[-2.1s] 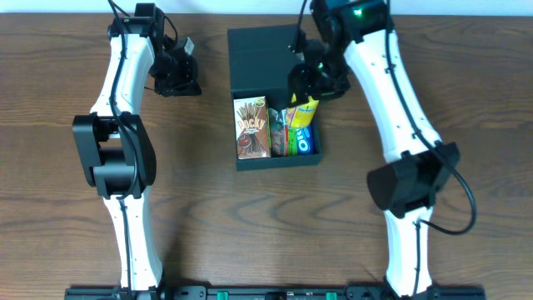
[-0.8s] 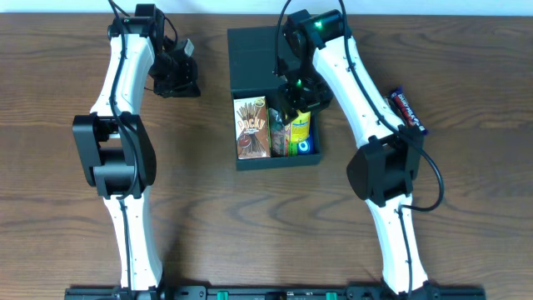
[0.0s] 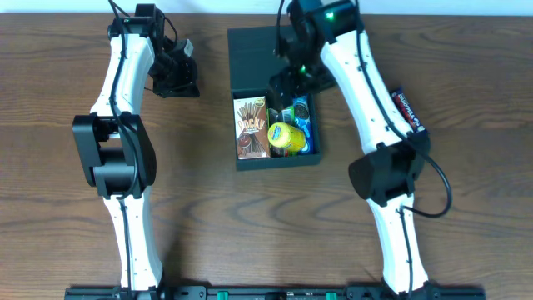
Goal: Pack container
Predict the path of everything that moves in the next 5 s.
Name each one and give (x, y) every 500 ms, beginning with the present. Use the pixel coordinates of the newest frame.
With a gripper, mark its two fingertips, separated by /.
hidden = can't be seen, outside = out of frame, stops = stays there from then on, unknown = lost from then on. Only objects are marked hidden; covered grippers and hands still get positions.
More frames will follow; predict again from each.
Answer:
yellow candy bottle: (286, 137) (286, 137) (286, 137) (286, 137) (286, 137) (285, 136) (284, 125) (282, 113) (281, 113) (280, 113) (276, 114)
right gripper: (277, 97)/(300, 96) (291, 108)/(310, 117) (275, 143)/(295, 156) (272, 145)/(293, 160) (276, 141)/(297, 153) (274, 143)/(295, 154) (277, 125)/(296, 138) (281, 105)/(297, 122) (283, 104)/(296, 122) (285, 103)/(294, 121) (302, 94)/(311, 113)

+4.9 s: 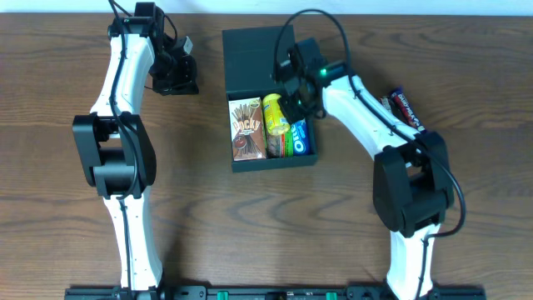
blue Dairy Milk chocolate bar: (408, 112) (408, 112) (408, 112) (408, 112) (408, 112) (408, 112) (407, 112) (401, 111) (339, 62) (294, 92) (298, 112)
right gripper: (281, 103)/(291, 122) (390, 58)/(393, 78) (406, 90)/(413, 111) (403, 103)/(415, 111) (400, 116)/(417, 112) (402, 121)/(417, 113) (404, 120)/(416, 115) (396, 116)/(407, 113) (336, 79)/(347, 76) (289, 103)/(301, 101) (292, 116)/(306, 114)

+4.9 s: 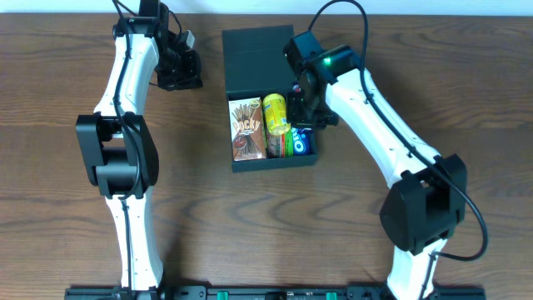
blue Dairy Milk chocolate bar: (298, 110) (298, 122) stops
green snack bar: hidden hidden (382, 121) (381, 121) (377, 120) (349, 106) (321, 94) (297, 119) (292, 133) stops
left gripper: (201, 85)/(197, 87) (201, 85)/(197, 87) (201, 85)/(197, 86) (201, 84)/(197, 86) (201, 84)/(197, 86) (201, 84)/(197, 86) (201, 84)/(197, 86) (201, 84)/(197, 86) (204, 77)/(201, 79) (208, 67)/(205, 70) (217, 73)/(215, 75)
right gripper: (291, 117)/(305, 115) (294, 109)/(311, 108) (337, 111)/(361, 110) (368, 120)/(391, 121) (370, 130)/(384, 131) (343, 116)/(356, 115) (317, 104)/(329, 102) (292, 124)/(307, 122) (309, 101)/(327, 102) (339, 68)/(343, 71) (322, 71)/(324, 74)

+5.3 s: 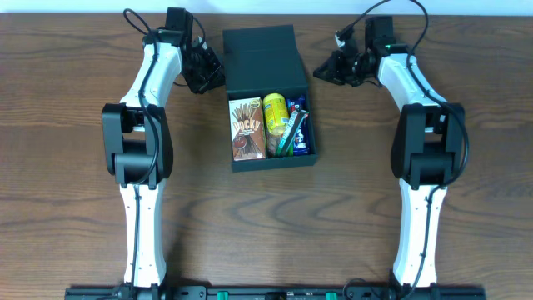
dark green box with hinged lid: (268, 98) (270, 96) (271, 88) (272, 83) (273, 96) (273, 132) stops
left gripper: (227, 78)/(224, 82) (228, 73)/(227, 76) (229, 55)/(227, 59) (229, 43)/(228, 46) (231, 48)/(229, 51) (231, 52)/(229, 56) (243, 84)/(241, 86) (272, 131)/(268, 132) (276, 142)/(272, 143) (275, 140)/(272, 140) (272, 134)/(269, 135)
right gripper: (313, 73)/(315, 76) (306, 64)/(308, 73) (313, 45)/(313, 57) (319, 31)/(318, 44) (313, 52)/(314, 62) (311, 63)/(312, 66) (338, 76)/(340, 79) (363, 108)/(365, 112) (337, 173)/(340, 177) (299, 179)/(300, 183) (301, 183)/(303, 187)

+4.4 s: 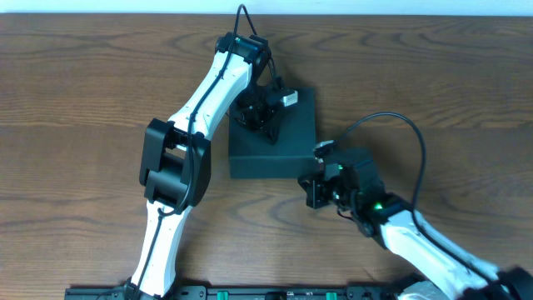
left gripper: (276, 141)/(272, 142) (273, 135)/(269, 136) (270, 129)/(266, 130) (226, 208)/(221, 213) (208, 250)/(200, 266) (212, 224)/(202, 257) (195, 196)/(190, 236) (187, 194)/(187, 233) (178, 192)/(184, 230) stops
right gripper: (298, 178)/(300, 182) (301, 182)/(302, 186) (303, 187)/(305, 190) (316, 209)/(318, 212) (318, 225)/(330, 242) (310, 231)/(336, 266) (310, 231)/(336, 266) (310, 231)/(336, 266) (310, 231)/(336, 266) (312, 230)/(337, 266) (316, 230)/(339, 266)

